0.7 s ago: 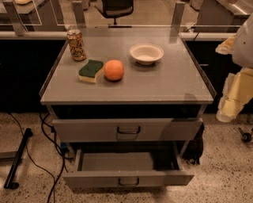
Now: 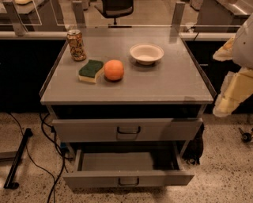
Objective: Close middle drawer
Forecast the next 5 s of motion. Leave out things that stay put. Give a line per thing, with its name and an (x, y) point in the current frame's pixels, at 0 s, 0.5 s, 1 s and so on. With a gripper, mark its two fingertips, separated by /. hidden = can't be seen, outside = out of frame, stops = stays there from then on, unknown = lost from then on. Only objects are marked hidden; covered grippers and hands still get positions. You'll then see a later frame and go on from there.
robot gripper: (214, 57)/(218, 114) (209, 87)/(209, 110) (202, 113)/(201, 121) (193, 137)/(193, 141) (190, 145)/(189, 150) (186, 160)/(185, 164) (182, 172)/(181, 176) (179, 180)/(179, 184) (176, 183)/(176, 187) (170, 186)/(170, 190) (165, 185)/(165, 189)

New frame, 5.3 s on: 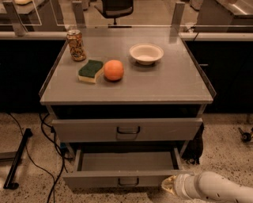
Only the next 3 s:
gray drawer with black handle: (128, 166) (128, 162) (128, 158) (128, 154) (128, 150) stops
robot gripper: (162, 182)/(162, 186) (159, 176)/(158, 179) (156, 169)/(156, 173) (155, 163)/(155, 167) (155, 157)/(154, 161) (154, 158)/(154, 162) (156, 163)/(155, 166)

